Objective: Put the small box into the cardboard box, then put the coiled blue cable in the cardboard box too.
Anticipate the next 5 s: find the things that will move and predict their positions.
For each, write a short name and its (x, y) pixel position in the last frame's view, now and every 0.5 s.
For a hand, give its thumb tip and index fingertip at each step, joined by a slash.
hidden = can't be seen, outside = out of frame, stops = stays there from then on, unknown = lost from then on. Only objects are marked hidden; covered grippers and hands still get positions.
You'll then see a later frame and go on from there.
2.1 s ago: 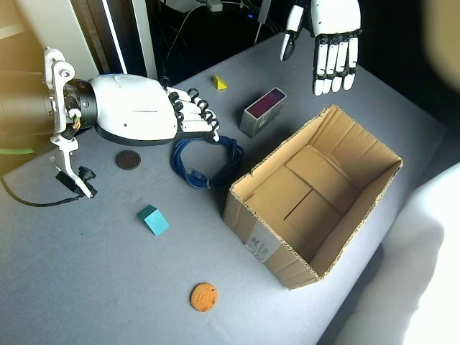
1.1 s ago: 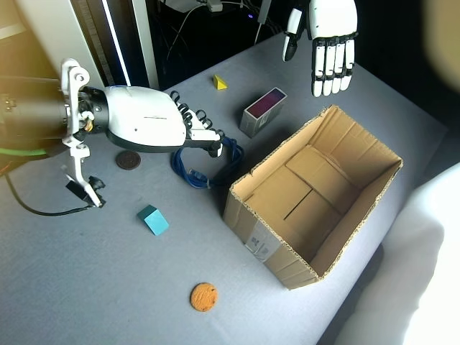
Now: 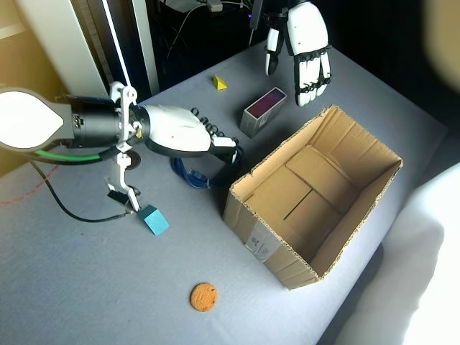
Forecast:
small white and purple box: (263, 113) (263, 113) (263, 113) (261, 111) (260, 110) (255, 103) (267, 99) (296, 86) (321, 87) (345, 84) (369, 80)
left robot hand: (186, 134)/(222, 146) (186, 131)/(223, 144) (185, 129)/(223, 142) (183, 125)/(224, 137) (182, 121)/(223, 132) (182, 119)/(223, 131) (178, 118)/(218, 129) (178, 119)/(218, 131) stops
right robot hand: (268, 74)/(300, 105) (257, 80)/(291, 111) (246, 86)/(281, 117) (239, 91)/(274, 123) (240, 95)/(274, 127) (248, 93)/(264, 116) (264, 88)/(277, 109) (291, 75)/(305, 95) (316, 75)/(330, 96) (338, 72)/(356, 91) (361, 68)/(381, 86)

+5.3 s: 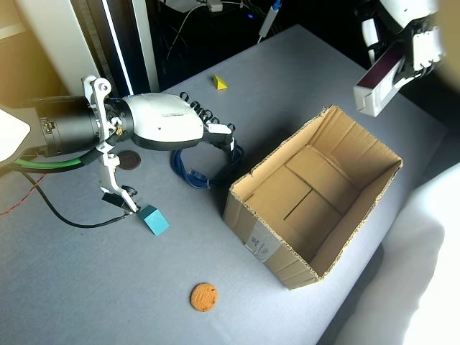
small white and purple box: (383, 78) (356, 98) (336, 117) (336, 120) (323, 142) (322, 167) stops
left robot hand: (178, 123)/(217, 133) (177, 137)/(216, 144) (174, 143)/(213, 147) (174, 143)/(213, 147) (173, 144)/(212, 147) (170, 153)/(210, 150) (166, 166)/(208, 157) (172, 185)/(206, 165) (169, 183)/(203, 165) (168, 180)/(203, 164) (169, 179)/(200, 164)
right robot hand: (375, 66)/(397, 83) (351, 79)/(367, 101) (331, 96)/(345, 119) (331, 100)/(346, 122) (331, 116)/(364, 142) (328, 114)/(384, 137) (347, 93)/(406, 111) (337, 77)/(382, 99) (298, 67)/(323, 99) (277, 60)/(290, 94) (264, 59)/(270, 93)

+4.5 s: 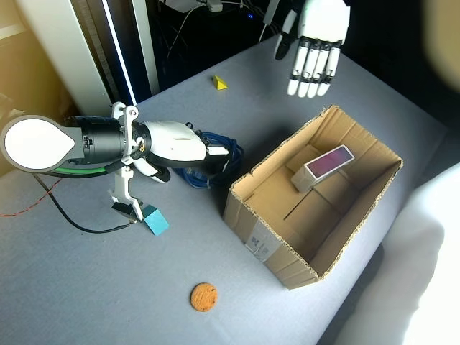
coiled blue cable: (207, 160) (207, 160) (207, 160) (204, 154) (199, 144) (196, 133) (228, 103) (259, 98) (293, 115) (328, 151) (337, 162)
left robot hand: (168, 180)/(203, 164) (169, 179)/(200, 164) (169, 178)/(198, 165) (168, 172)/(193, 160) (167, 164)/(186, 154) (169, 155)/(183, 145) (198, 132)/(214, 121) (225, 130)/(244, 117) (254, 145)/(276, 133) (280, 170)/(305, 166) (291, 175)/(316, 176)
right robot hand: (277, 60)/(290, 94) (264, 59)/(270, 93) (257, 59)/(259, 92) (253, 58)/(255, 93) (248, 58)/(252, 93) (246, 58)/(249, 93) (243, 55)/(249, 92) (244, 56)/(250, 92) (244, 56)/(249, 92) (246, 56)/(249, 91) (248, 58)/(249, 91)

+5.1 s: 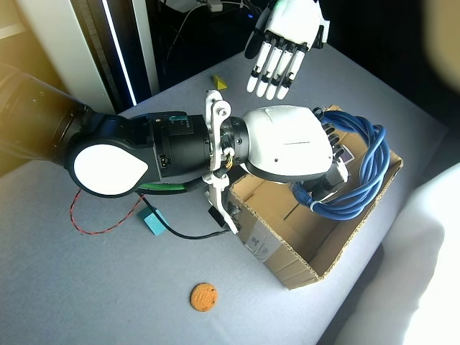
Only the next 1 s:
coiled blue cable: (339, 165) (318, 167) (308, 176)
left robot hand: (293, 176)/(318, 178) (293, 165)/(344, 164) (292, 160)/(352, 160)

